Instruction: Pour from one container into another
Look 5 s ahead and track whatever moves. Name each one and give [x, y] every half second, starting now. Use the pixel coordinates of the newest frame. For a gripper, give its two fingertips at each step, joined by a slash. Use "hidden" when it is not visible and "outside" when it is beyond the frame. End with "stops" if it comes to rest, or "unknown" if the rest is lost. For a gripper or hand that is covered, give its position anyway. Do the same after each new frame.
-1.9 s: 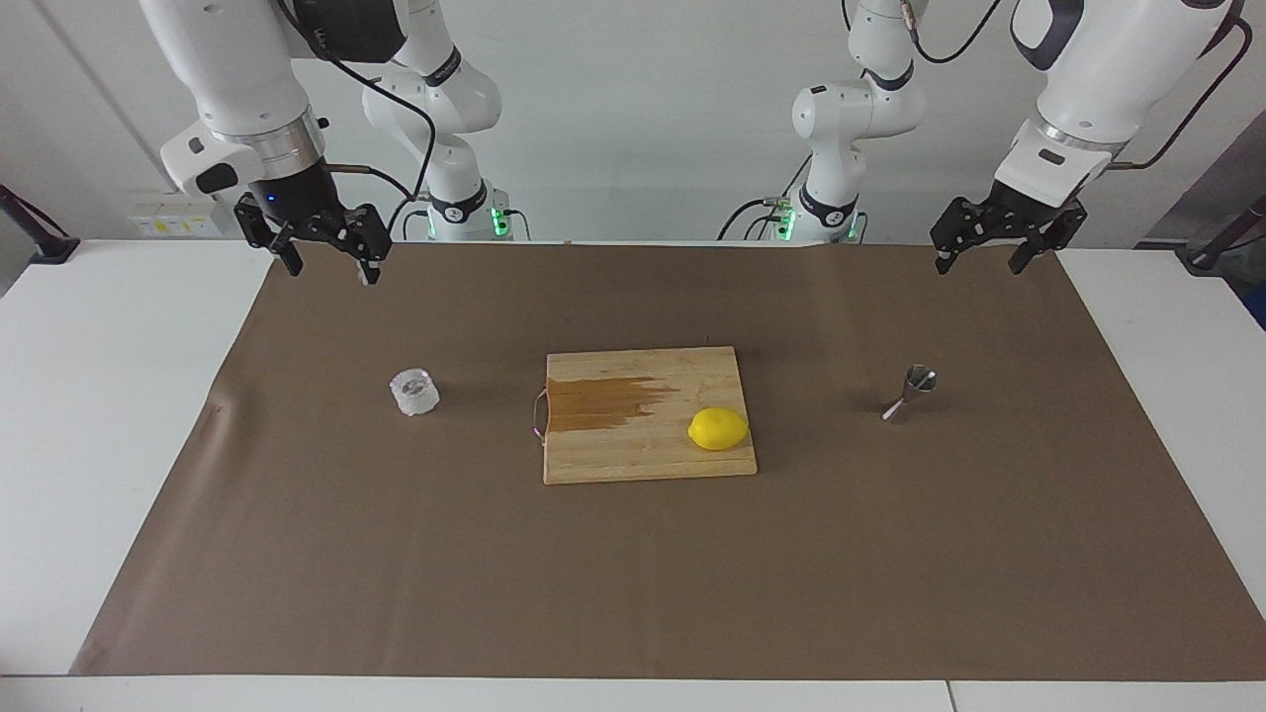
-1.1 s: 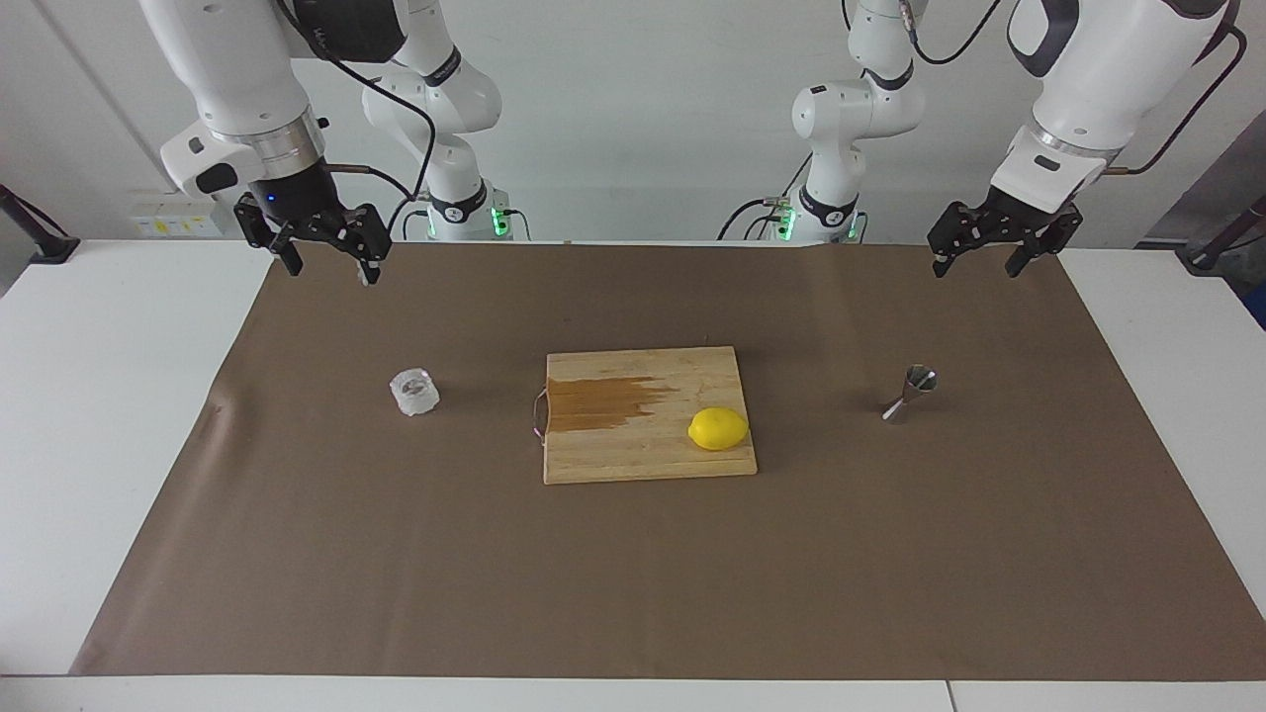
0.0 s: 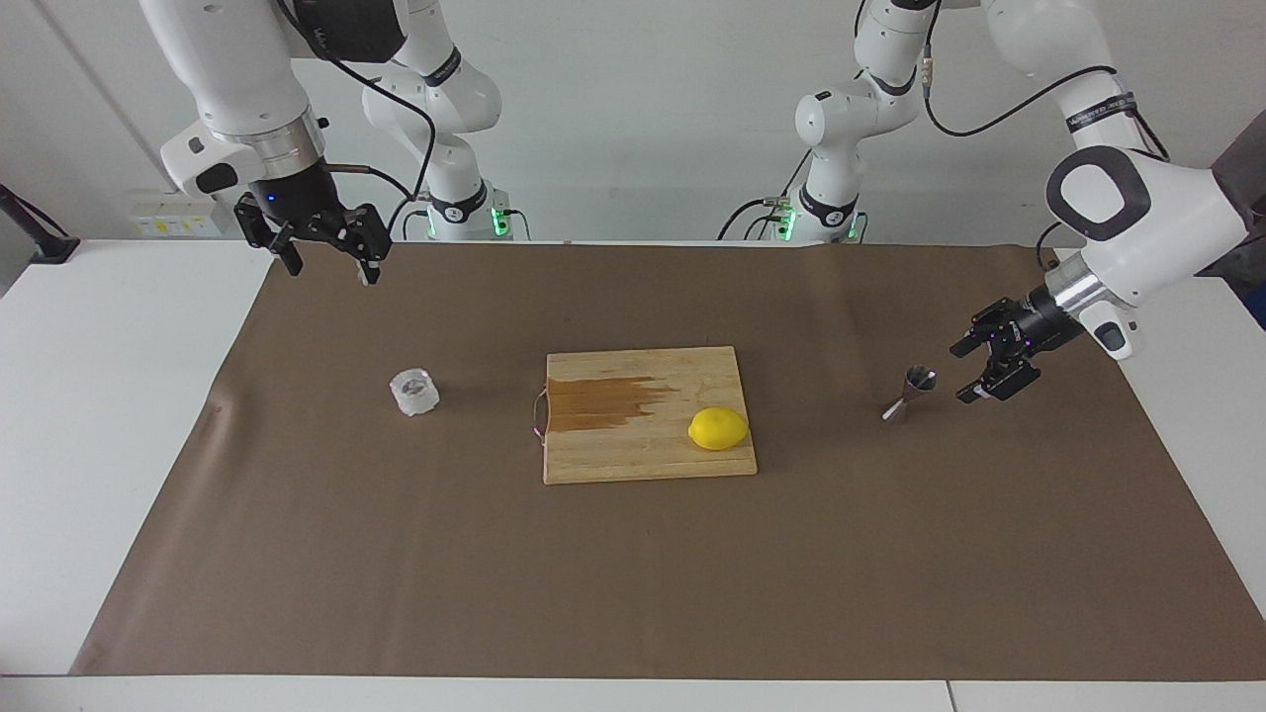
metal jigger: [910, 394] [910, 394] [910, 394] [910, 394] [910, 394] [909, 394] [906, 396] [880, 400] [767, 390] [637, 376] [594, 380]
robot's left gripper: [963, 398]/[951, 356] [957, 397]/[927, 354] [950, 404]/[910, 363] [950, 405]/[907, 366] [946, 407]/[906, 373] [940, 406]/[908, 379] [936, 405]/[911, 385] [913, 410]/[887, 386] [793, 399]/[769, 375] [643, 375]/[624, 353] [587, 386]/[572, 365]

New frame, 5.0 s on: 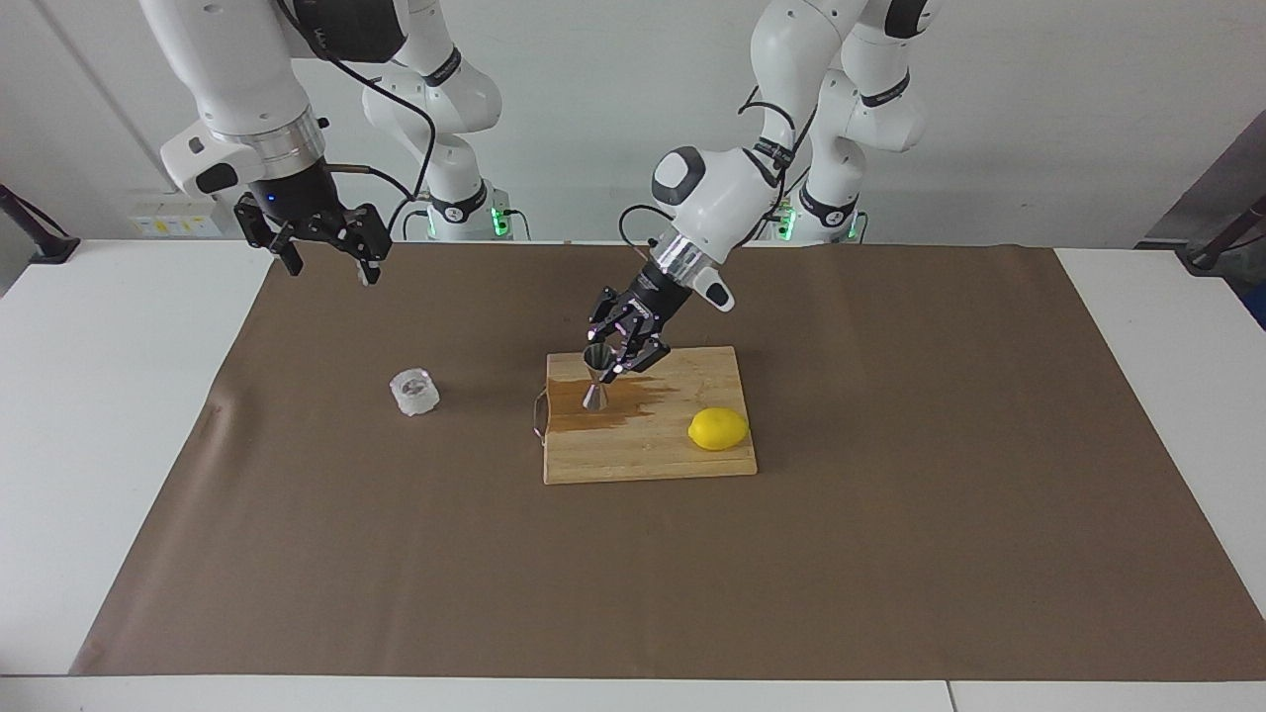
robot's left gripper: [589, 385]/[573, 364] [584, 393]/[570, 372] [595, 398]/[570, 361] [627, 389]/[601, 348] [733, 422]/[710, 377] [756, 415]/[774, 380] [810, 383]/[862, 369] [889, 341]/[951, 343] [943, 279]/[1011, 281] [946, 263]/[1014, 266] [941, 262]/[1009, 265]
robot's right gripper: [300, 270]/[372, 277] [300, 270]/[372, 277] [300, 270]/[372, 277] [300, 270]/[372, 277] [300, 269]/[372, 277] [308, 272]/[382, 273] [332, 308]/[395, 276] [372, 364]/[395, 316] [391, 412]/[394, 363] [407, 411]/[403, 364] [409, 411]/[405, 365]

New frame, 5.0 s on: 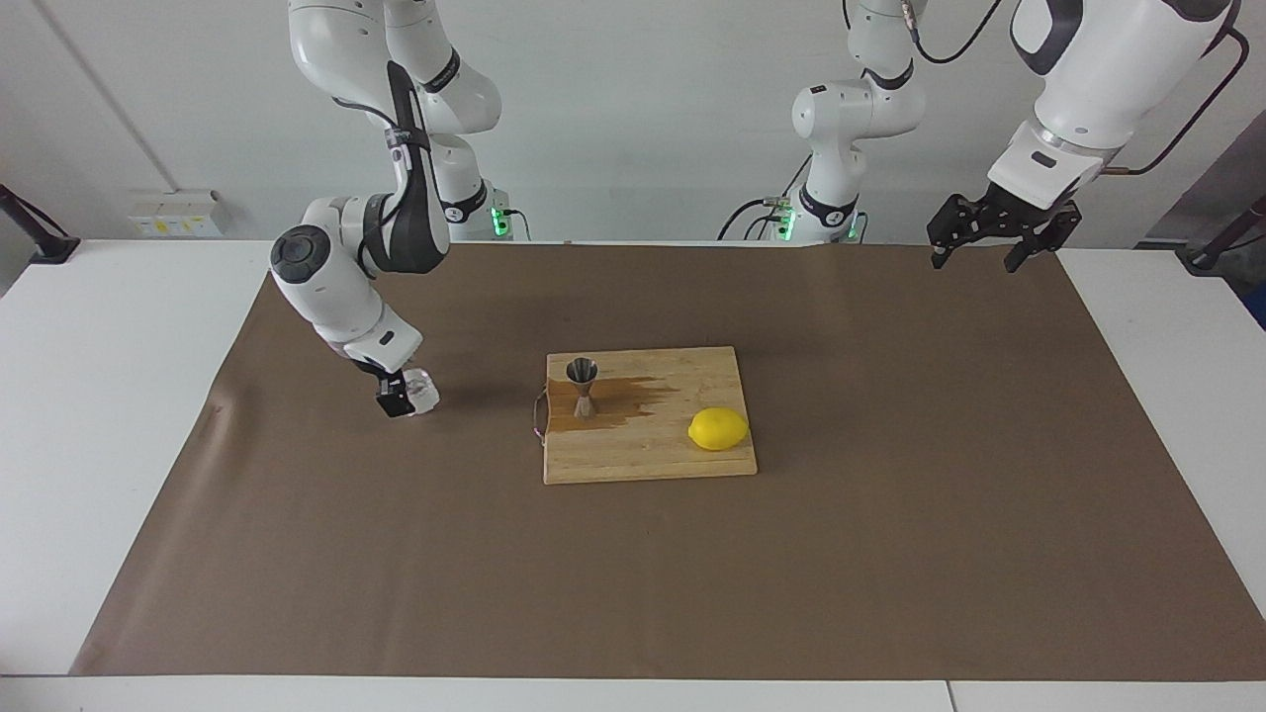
small clear glass cup: [413, 392] [415, 392] [415, 392] [421, 388] [444, 382] [472, 378] [490, 375] [511, 373] [525, 373] [535, 377] [546, 380]
robot's right gripper: [409, 411]/[405, 366] [415, 414]/[412, 370] [415, 412]/[414, 375] [411, 408]/[412, 385] [444, 401]/[449, 376] [470, 394]/[476, 369] [494, 390]/[499, 365] [514, 389]/[516, 365] [521, 390]/[519, 366] [531, 395]/[527, 373] [550, 396]/[541, 375]

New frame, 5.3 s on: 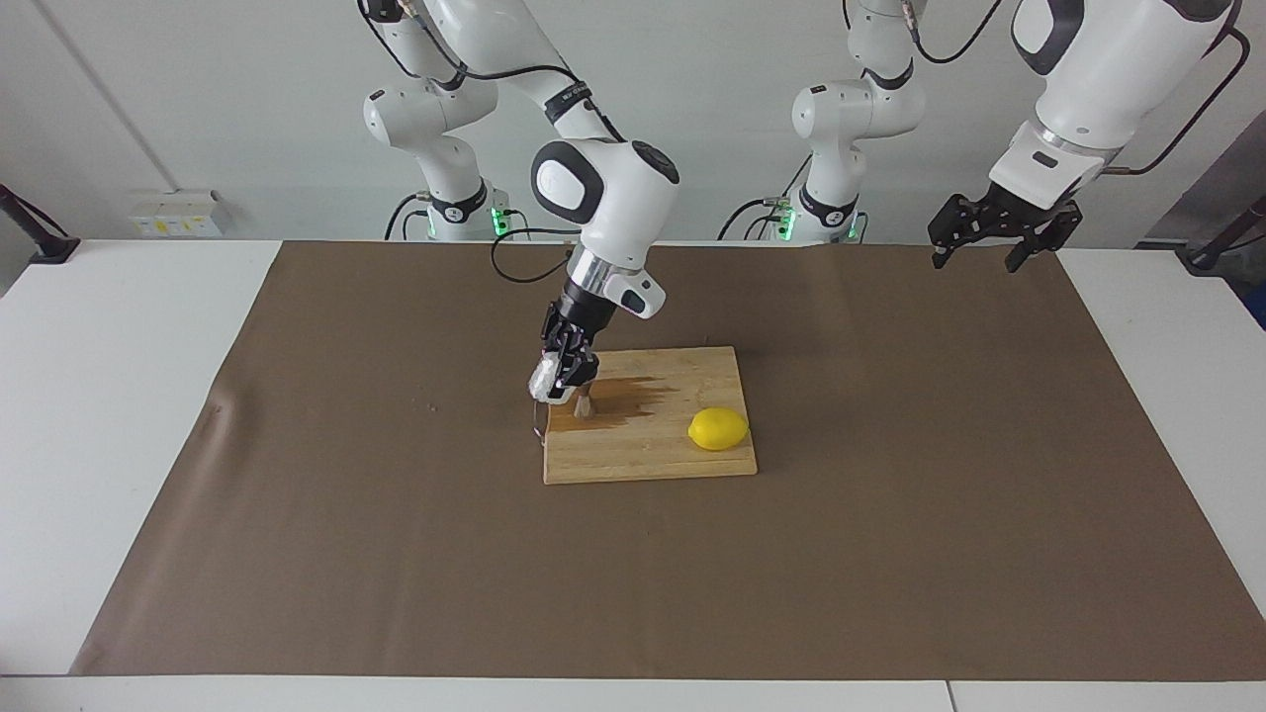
small clear glass cup: [552, 380] [558, 374] [555, 374] [555, 373] [555, 370] [547, 367] [541, 364] [543, 363] [524, 375] [453, 398] [438, 397]
robot's right gripper: [554, 396]/[544, 375] [560, 390]/[549, 370] [558, 390]/[546, 371] [557, 391]/[544, 371] [559, 387]/[546, 368] [544, 383]/[536, 363] [542, 379]/[538, 358] [531, 387]/[532, 365] [487, 409]/[489, 383] [435, 421]/[439, 395] [431, 413]/[435, 389]

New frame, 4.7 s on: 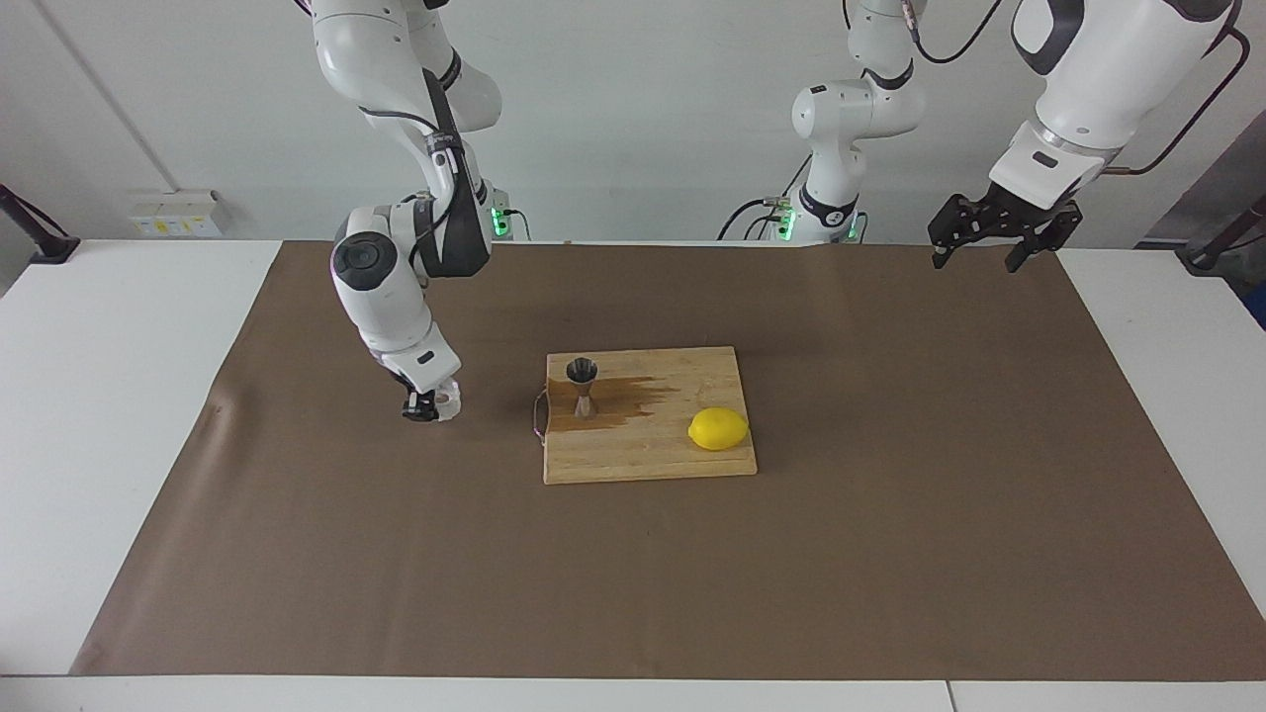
small clear glass cup: [439, 398] [437, 396] [410, 394] [400, 395] stops
robot's right gripper: [434, 415]/[439, 390] [421, 412]/[424, 388] [398, 411]/[399, 388] [383, 419]/[387, 374] [356, 413]/[378, 366] [388, 394]/[440, 355] [353, 343]/[426, 325] [320, 268]/[395, 272] [328, 249]/[399, 254] [322, 250]/[394, 256] [315, 255]/[388, 261]

